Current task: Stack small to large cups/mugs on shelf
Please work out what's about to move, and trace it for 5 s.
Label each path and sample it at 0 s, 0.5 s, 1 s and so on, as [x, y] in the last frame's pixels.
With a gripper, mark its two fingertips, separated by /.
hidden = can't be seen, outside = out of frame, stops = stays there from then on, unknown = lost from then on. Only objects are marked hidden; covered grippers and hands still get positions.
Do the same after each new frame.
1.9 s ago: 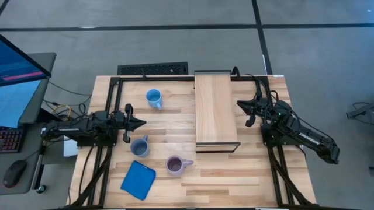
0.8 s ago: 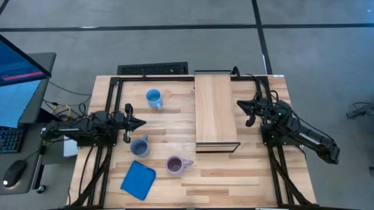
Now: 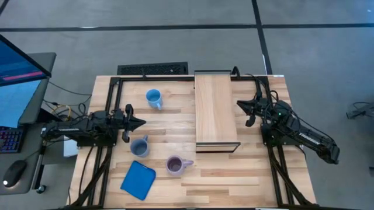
robot's left gripper: [147, 122]/[147, 122] [146, 116]/[146, 116] [146, 114]/[146, 114] [143, 107]/[143, 107] [142, 105]/[143, 106] [141, 103]/[142, 104] [141, 103]/[142, 104] [142, 103]/[144, 108] [146, 100]/[148, 105] [149, 100]/[151, 105] [152, 105]/[153, 110]
robot's right gripper: [238, 103]/[239, 101] [238, 103]/[239, 101] [238, 103]/[239, 101] [238, 103]/[239, 101] [241, 96]/[242, 95] stops

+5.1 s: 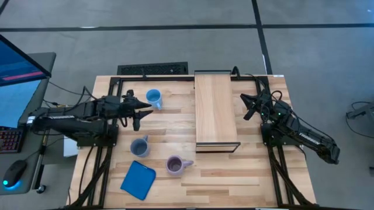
robot's left gripper: [153, 106]/[154, 110] [162, 113]/[163, 118] [163, 117]/[162, 123] [166, 126]/[165, 131] [169, 135]/[168, 140] [170, 140]/[169, 145] [176, 147]/[176, 151] [180, 154]/[180, 159] [178, 155]/[178, 160] [175, 153]/[175, 158] [175, 155]/[175, 160]

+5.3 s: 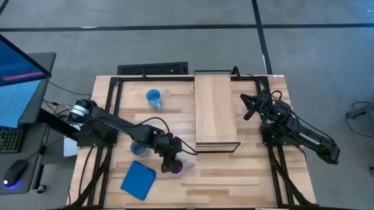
purple mug: [178, 167] [179, 169] [179, 169] [179, 170] [178, 171] [180, 170] [179, 170] [181, 162] [176, 142] [185, 105] [195, 88]
robot's left gripper: [176, 157]/[176, 162] [175, 158]/[175, 163] [175, 157]/[175, 162] [175, 157]/[175, 161] [177, 160]/[177, 161] [181, 158]/[181, 159] [180, 158]/[180, 159] [181, 150]/[181, 151] [175, 131]/[175, 132] [178, 94]/[178, 95] [190, 75]/[190, 76]

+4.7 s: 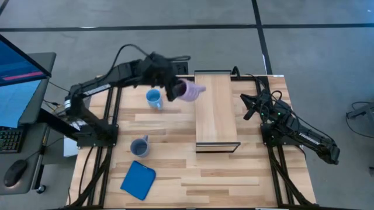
purple mug: [188, 90] [199, 87] [203, 88] [203, 90] [205, 89] [206, 90] [207, 92] [207, 92] [205, 91] stops
robot's left gripper: [182, 80]/[182, 81] [195, 76]/[196, 76] [199, 78]/[199, 79] [199, 80]/[199, 81] [200, 82]/[200, 82] [201, 82]/[201, 83] [200, 84]/[201, 85] [201, 83]/[201, 84] [200, 82]/[201, 82] [201, 81]/[202, 83] [204, 79]/[205, 81]

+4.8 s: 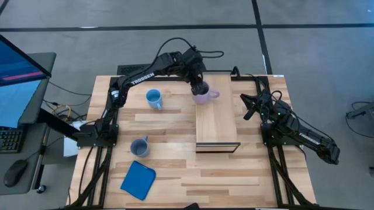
robot's left gripper: [201, 81]/[202, 83] [204, 79]/[205, 81] [204, 79]/[205, 81] [205, 78]/[206, 80] [205, 80]/[206, 82] [205, 80]/[206, 82] [206, 78]/[208, 82] [206, 74]/[208, 77] [201, 60]/[203, 64] [196, 49]/[198, 54] [182, 55]/[183, 60]

